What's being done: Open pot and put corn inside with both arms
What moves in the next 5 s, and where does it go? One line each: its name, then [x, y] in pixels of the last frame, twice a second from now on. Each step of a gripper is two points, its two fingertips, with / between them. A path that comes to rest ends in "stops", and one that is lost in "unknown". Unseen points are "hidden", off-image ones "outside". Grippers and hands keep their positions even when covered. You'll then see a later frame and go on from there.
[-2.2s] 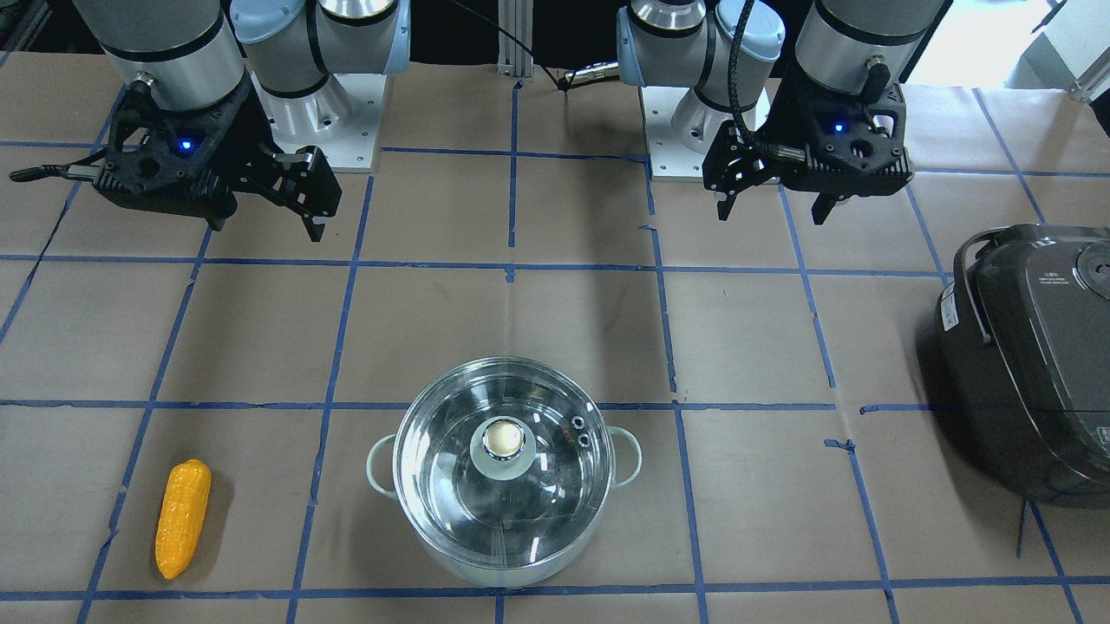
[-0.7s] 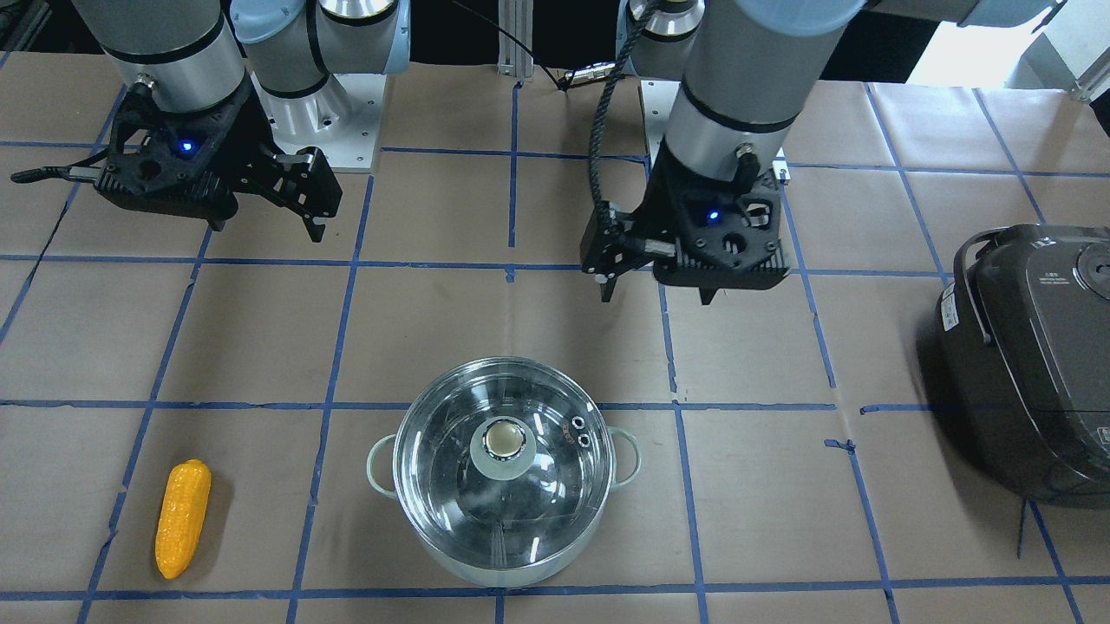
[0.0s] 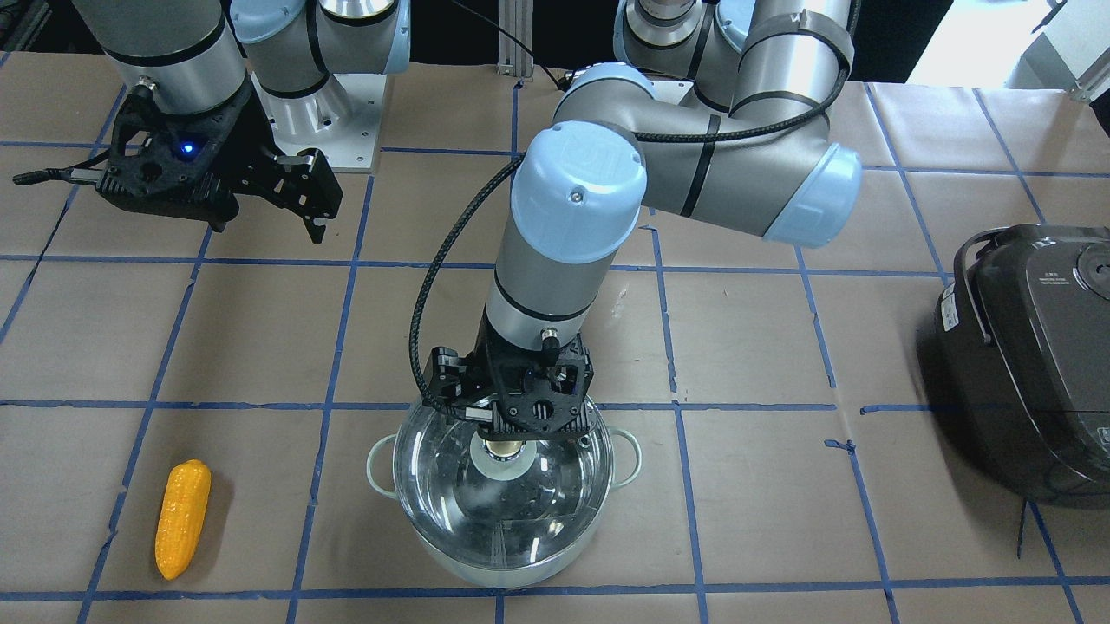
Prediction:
glass pot lid: [503, 461] [503, 461] [503, 461] [504, 462] [505, 463] [553, 461] [702, 455] [764, 480] [791, 500] [785, 501] [780, 502]
yellow corn cob: [182, 517] [182, 517] [182, 517] [182, 517] [182, 517] [182, 517] [182, 517] [182, 517] [205, 511] [265, 498] [324, 484]
robot's left gripper: [533, 419]/[449, 422] [527, 436]/[444, 440] [542, 446]/[459, 449] [546, 452]/[468, 456] [534, 457]/[479, 460] [541, 442]/[495, 444] [716, 443]/[668, 440] [809, 483]/[767, 477] [813, 498]/[776, 492] [809, 498]/[769, 492] [833, 477]/[763, 467]
robot's right gripper: [315, 238]/[225, 227] [315, 238]/[225, 227] [315, 238]/[225, 227] [315, 237]/[225, 226] [314, 239]/[223, 228] [269, 279]/[170, 268] [179, 409]/[84, 404] [191, 498]/[117, 498] [212, 514]/[153, 515] [193, 520]/[163, 520] [265, 494]/[229, 497]

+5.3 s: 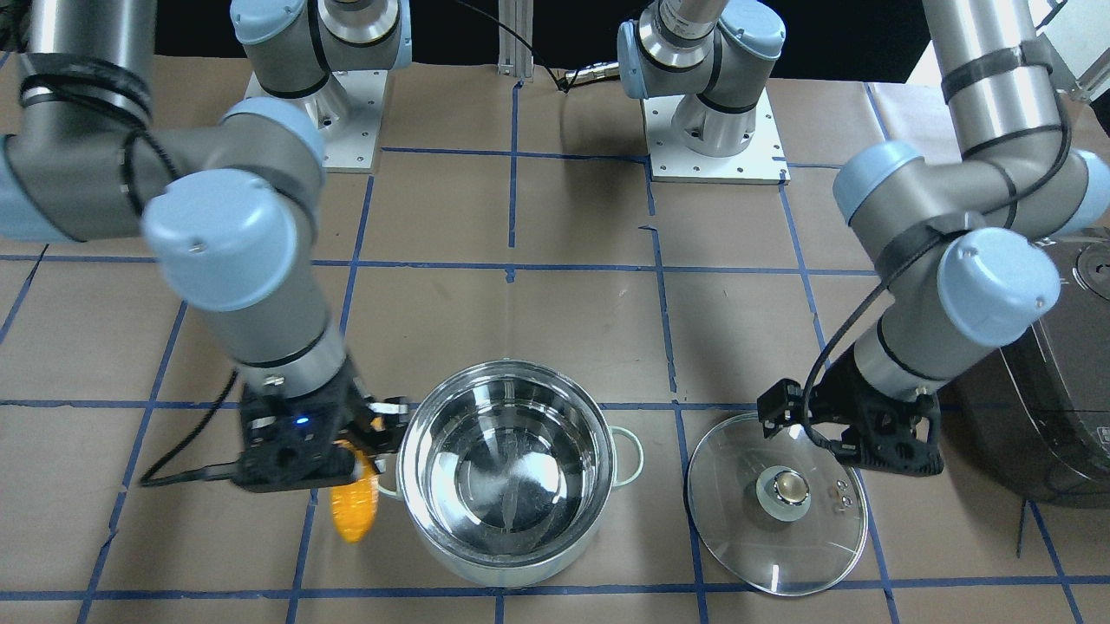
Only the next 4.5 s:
yellow corn cob: [356, 477] [418, 482] [481, 487] [502, 489] stops
robot's left gripper: [844, 431]/[770, 421] [836, 310]/[754, 300] [792, 247]/[707, 236] [800, 241]/[714, 230] stops
robot's right gripper: [404, 466]/[369, 469] [523, 473]/[493, 476] [515, 478]/[486, 481] [526, 462]/[454, 470] [423, 352]/[332, 352] [326, 216]/[233, 213] [315, 211]/[221, 206] stops

